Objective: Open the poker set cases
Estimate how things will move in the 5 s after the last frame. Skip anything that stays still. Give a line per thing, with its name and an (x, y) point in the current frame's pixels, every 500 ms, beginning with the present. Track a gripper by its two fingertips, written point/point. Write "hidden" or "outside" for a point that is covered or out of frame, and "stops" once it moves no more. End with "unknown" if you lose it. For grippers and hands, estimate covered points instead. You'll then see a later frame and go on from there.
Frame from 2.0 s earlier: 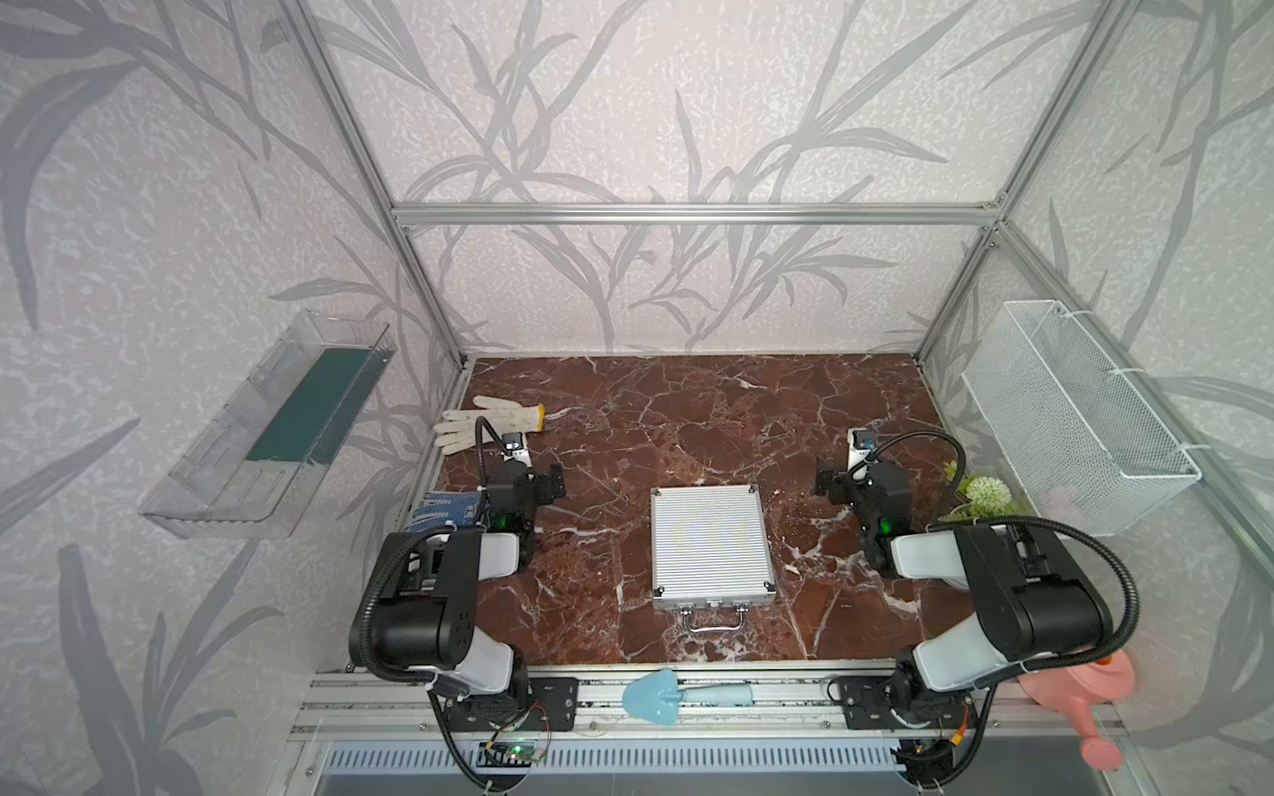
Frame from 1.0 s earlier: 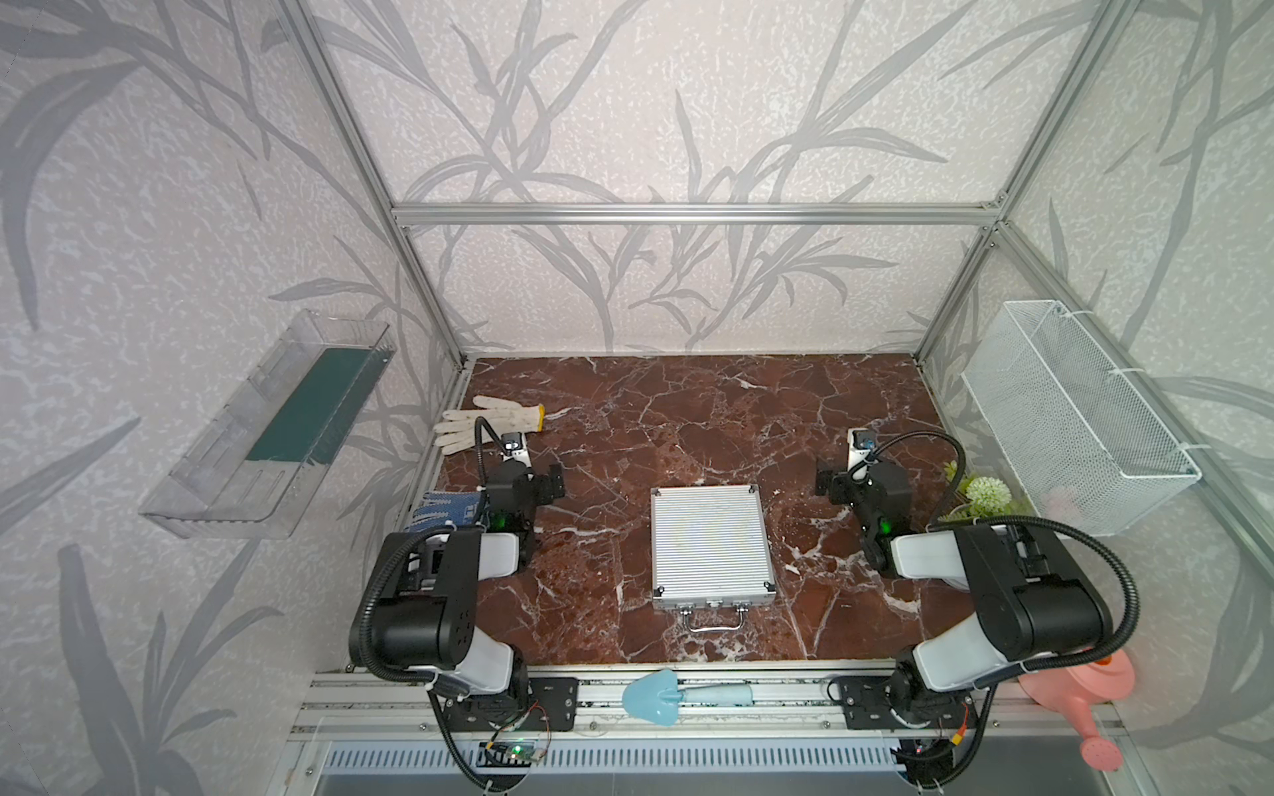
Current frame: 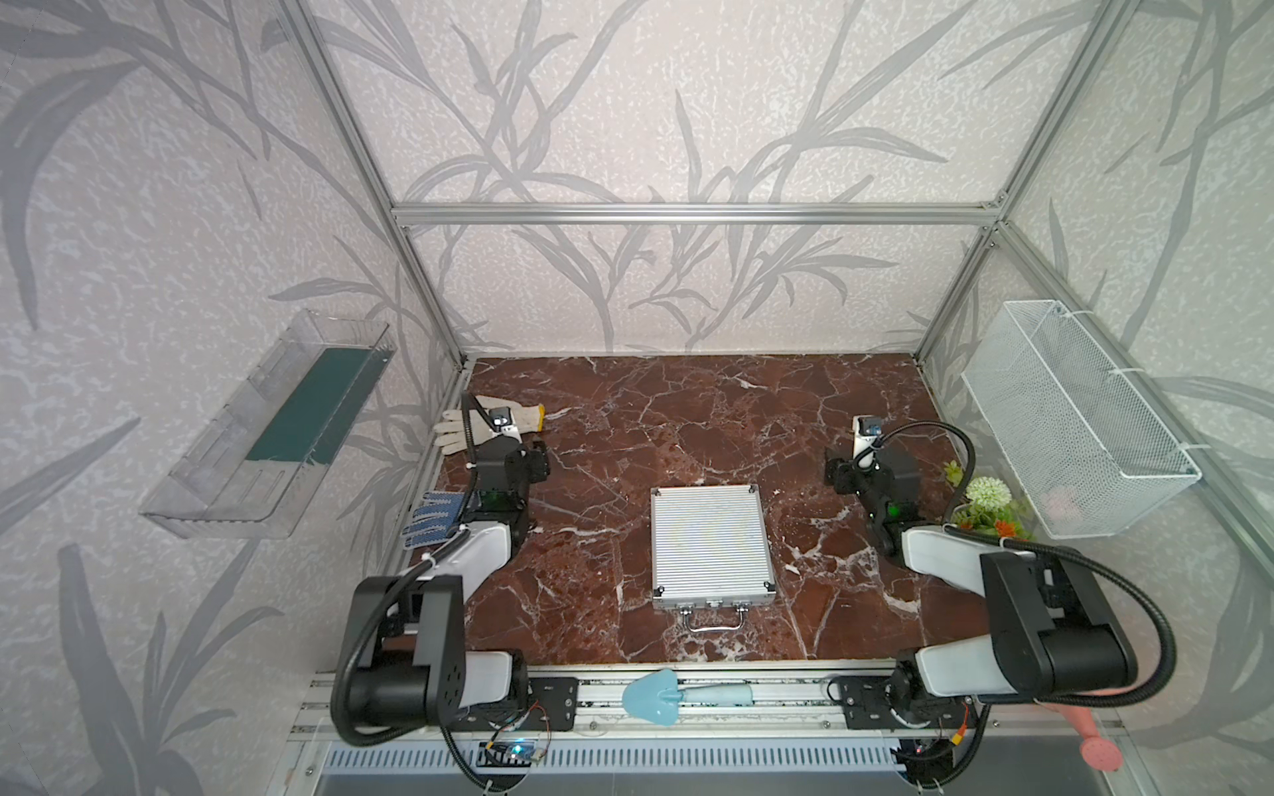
silver aluminium poker case: (711, 545) (711, 545) (711, 545) (711, 545) (711, 545) (709, 542) (700, 513) (686, 473) (680, 442) stops
robot's left gripper: (500, 446)/(536, 440) (545, 439)/(579, 433) (596, 514)/(624, 503) (642, 543)/(667, 537) (648, 548)/(671, 544) (652, 543)/(669, 540) (651, 511)/(664, 509) (633, 460)/(643, 457) (631, 430)/(643, 428) (627, 437)/(645, 433) (629, 448)/(643, 445)
robot's right gripper: (825, 450)/(866, 447) (807, 449)/(843, 448) (784, 524)/(807, 524) (768, 557)/(786, 559) (757, 555)/(772, 557) (751, 552)/(765, 554) (745, 530)/(757, 532) (720, 472)/(731, 473) (715, 435)/(726, 437) stops

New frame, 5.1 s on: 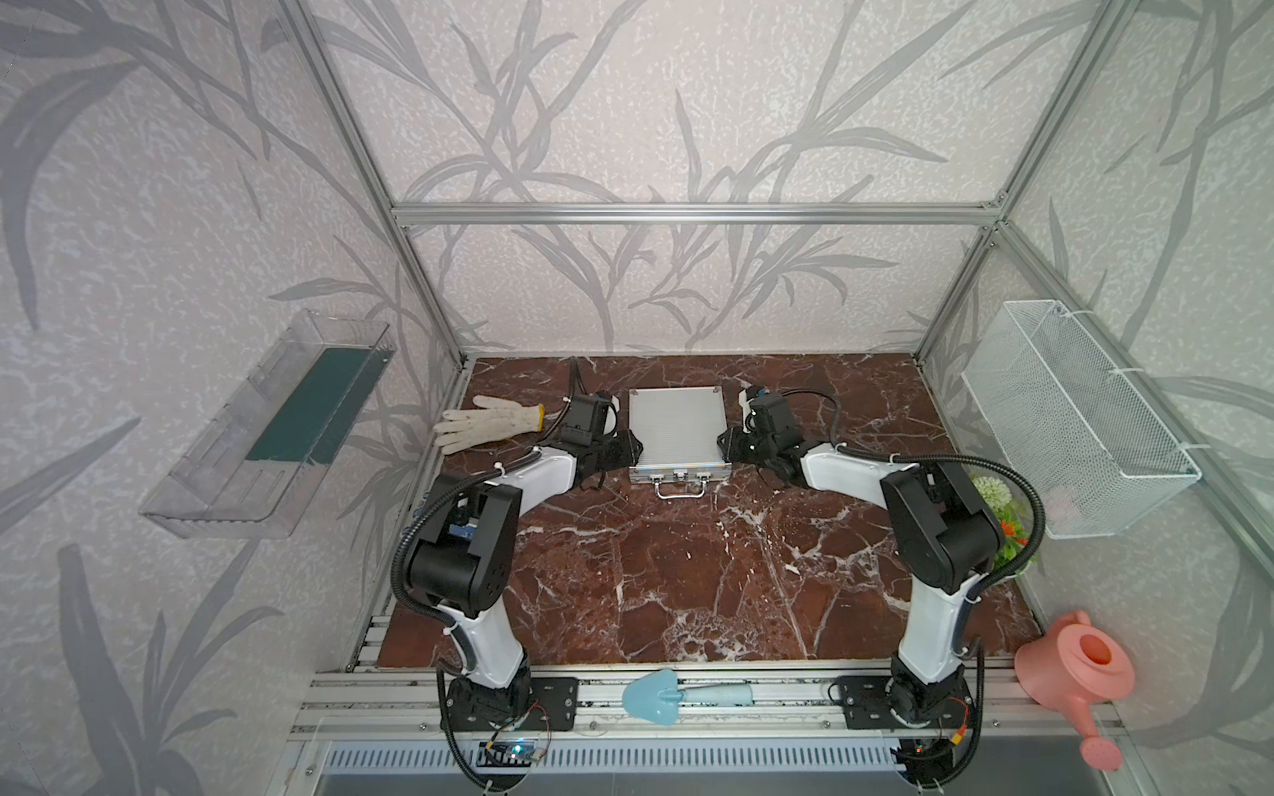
robot's left gripper: (630, 450)/(643, 447) (632, 452)/(640, 450) (633, 459)/(639, 458) (631, 467)/(640, 466) (613, 462)/(635, 460) (629, 531)/(649, 530) (644, 526)/(661, 528) (646, 511)/(663, 511) (653, 504)/(668, 505) stops
robot's right gripper: (716, 441)/(726, 443) (720, 448)/(728, 450) (724, 455)/(731, 456) (724, 463)/(731, 464) (731, 460)/(750, 462) (741, 493)/(754, 493) (734, 500)/(745, 499) (733, 498)/(744, 497) (731, 499)/(742, 498) (720, 516)/(735, 517) (707, 515)/(722, 518)

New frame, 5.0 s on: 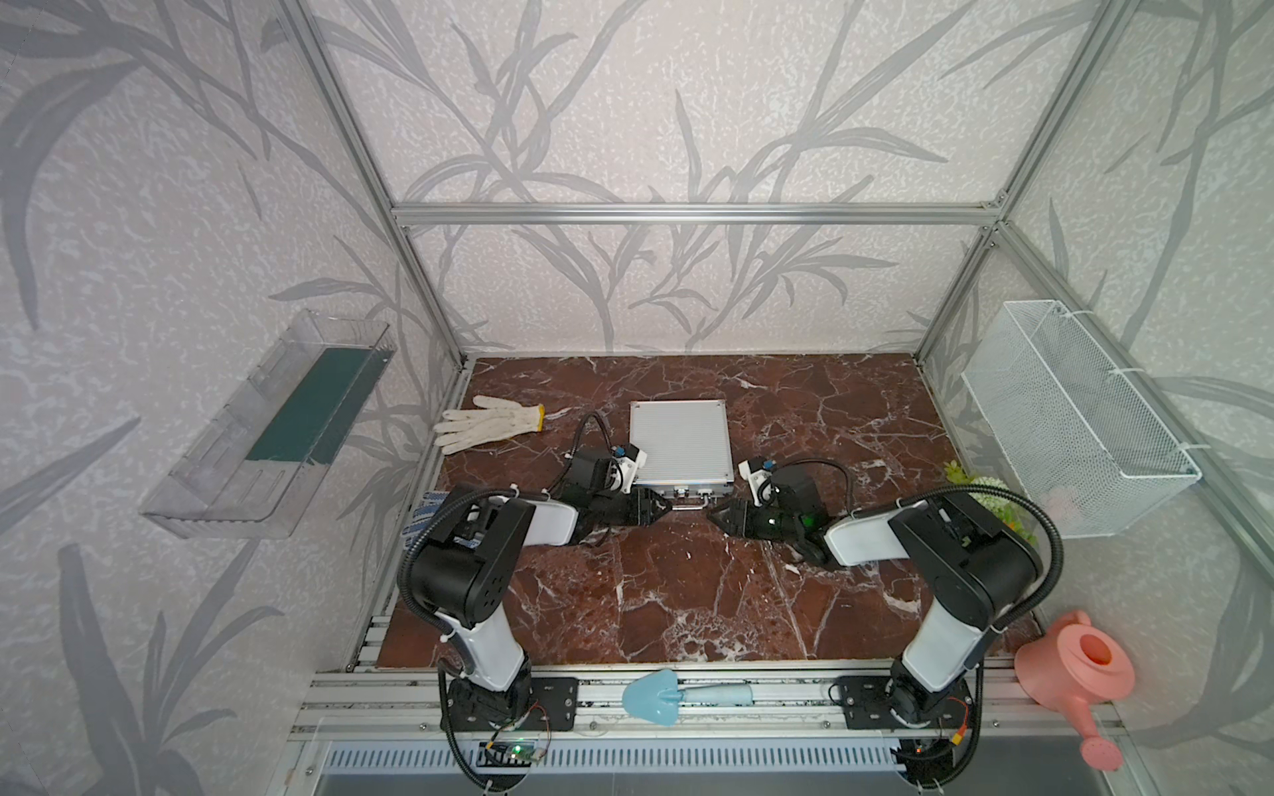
robot's left gripper: (658, 506)/(671, 506) (658, 507)/(671, 506) (658, 507)/(671, 506) (659, 506)/(673, 504) (664, 505)/(677, 500) (667, 503)/(676, 497) (668, 498)/(673, 494) (668, 492)/(671, 490) (664, 483)/(667, 481) (663, 487)/(666, 484) (662, 502)/(666, 500)
robot's right gripper: (707, 515)/(721, 518) (700, 505)/(713, 509) (696, 499)/(706, 504) (698, 498)/(701, 501) (699, 496)/(702, 499) (700, 492)/(703, 495) (699, 488)/(702, 491) (694, 485)/(701, 492) (714, 481)/(727, 483) (715, 513)/(732, 508) (716, 523)/(734, 512)

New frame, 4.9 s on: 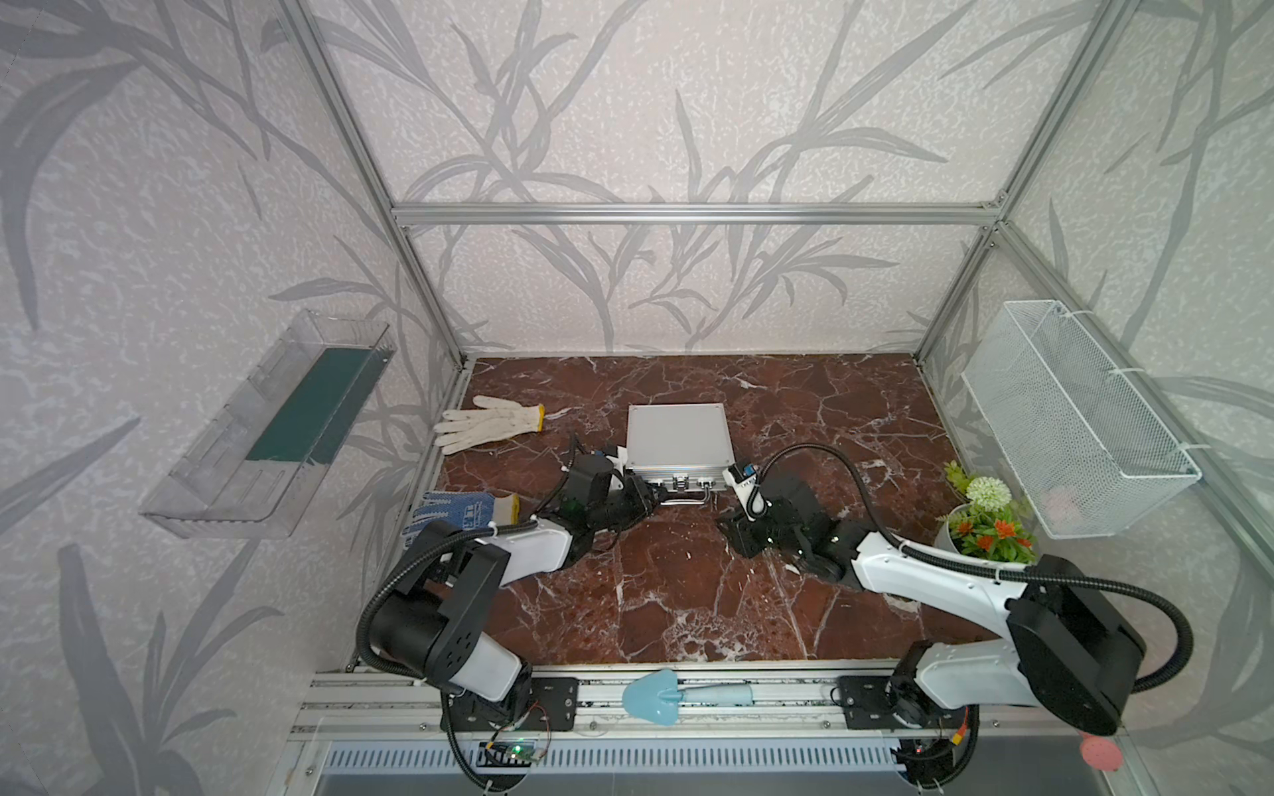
robot's left gripper: (663, 495)/(666, 492) (659, 514)/(663, 511) (661, 518)/(664, 515) (661, 518)/(665, 516) (662, 519)/(666, 516) (648, 510)/(668, 505) (648, 528)/(668, 538) (659, 518)/(675, 536) (670, 516)/(680, 534) (680, 509)/(690, 525) (679, 508)/(688, 525)
robot's right gripper: (715, 523)/(733, 511) (716, 526)/(735, 514) (709, 533)/(728, 528) (694, 515)/(707, 522) (698, 514)/(701, 517) (699, 511)/(701, 515) (697, 506)/(700, 510) (702, 500)/(705, 504) (706, 494)/(708, 499) (706, 493)/(709, 498) (714, 485)/(716, 490)

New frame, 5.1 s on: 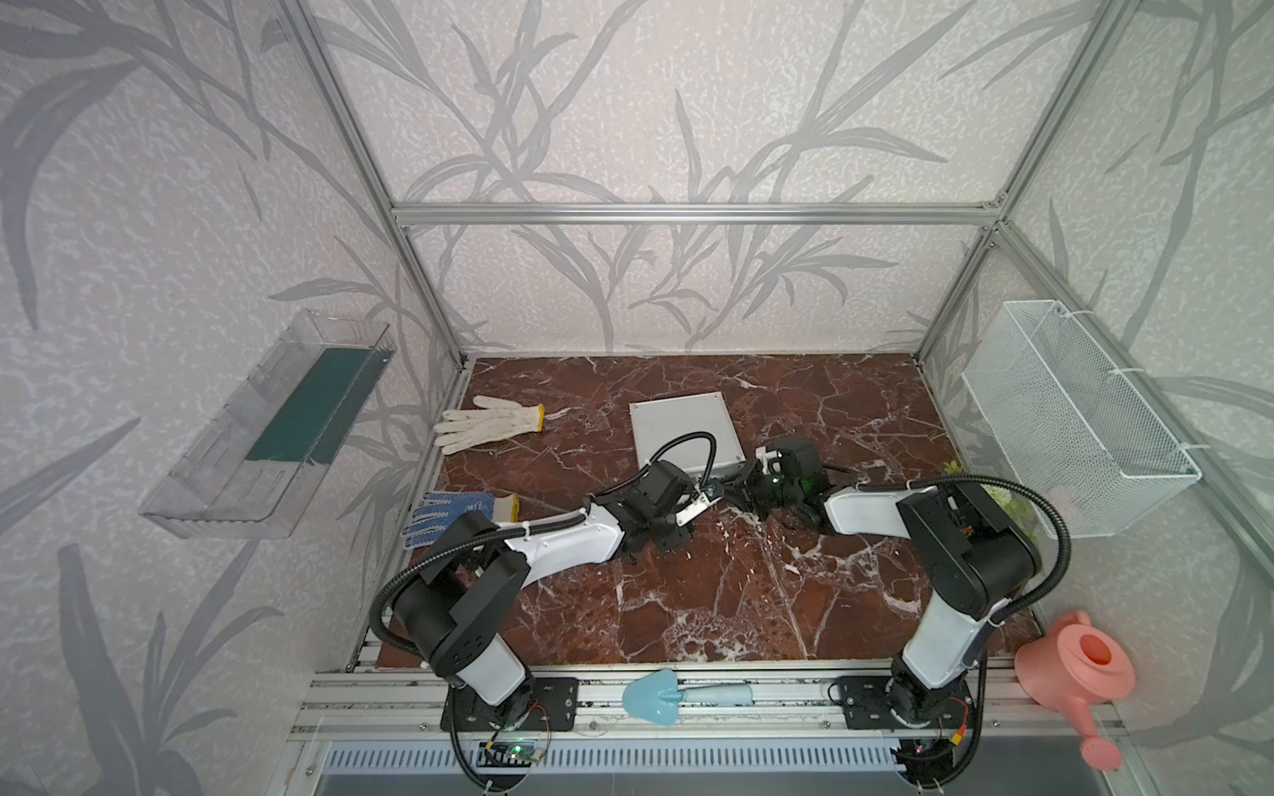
robot's left gripper: (678, 506)/(687, 524) (684, 484)/(692, 504) (682, 494)/(688, 514) (689, 498)/(691, 504) (688, 490)/(690, 495) (684, 476)/(686, 480) (689, 469)/(692, 473) (692, 461)/(695, 464) stops
robot's right gripper: (714, 484)/(717, 488) (715, 482)/(718, 487) (716, 483)/(719, 488) (717, 485)/(720, 490) (722, 469)/(728, 482) (739, 482)/(745, 491) (718, 484)/(723, 491) (704, 467)/(710, 478) (700, 464)/(705, 474) stops

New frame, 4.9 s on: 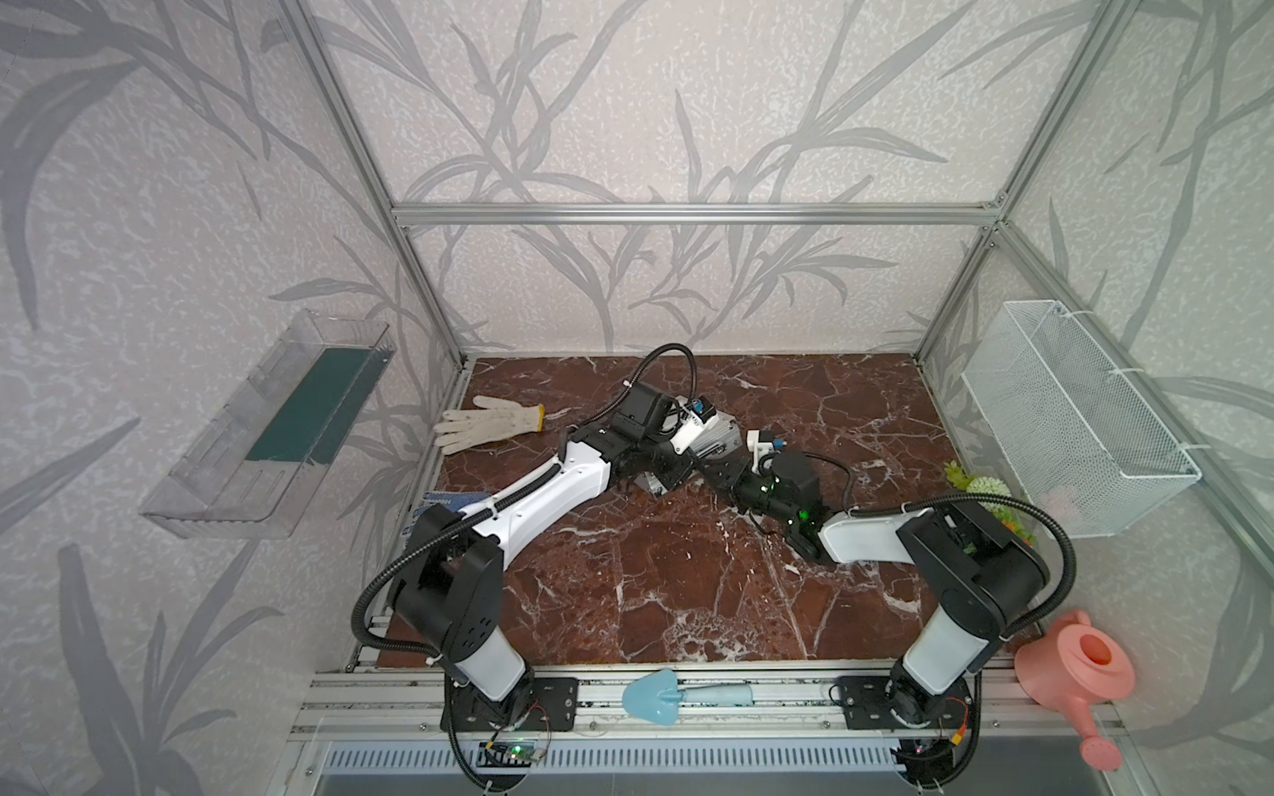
silver aluminium poker case: (669, 442) (667, 442) (669, 442) (670, 442) (675, 443) (680, 447) (684, 452) (687, 458) (687, 460) (689, 461) (689, 472)
robot's left gripper: (696, 459)/(699, 463) (696, 458)/(699, 461) (697, 458)/(700, 462) (699, 459)/(703, 463) (706, 461)/(710, 465) (711, 465)/(714, 469) (713, 473)/(716, 477) (714, 483)/(717, 487) (716, 485)/(718, 489) (717, 486)/(720, 490) (708, 512)/(710, 516)
robot's right gripper: (697, 463)/(700, 470) (698, 464)/(700, 468) (700, 465)/(702, 469) (702, 466)/(704, 470) (709, 467)/(711, 471) (715, 466)/(718, 469) (755, 469)/(761, 476) (747, 499)/(752, 504) (718, 500)/(720, 502) (722, 493)/(724, 495) (793, 500)/(796, 503)

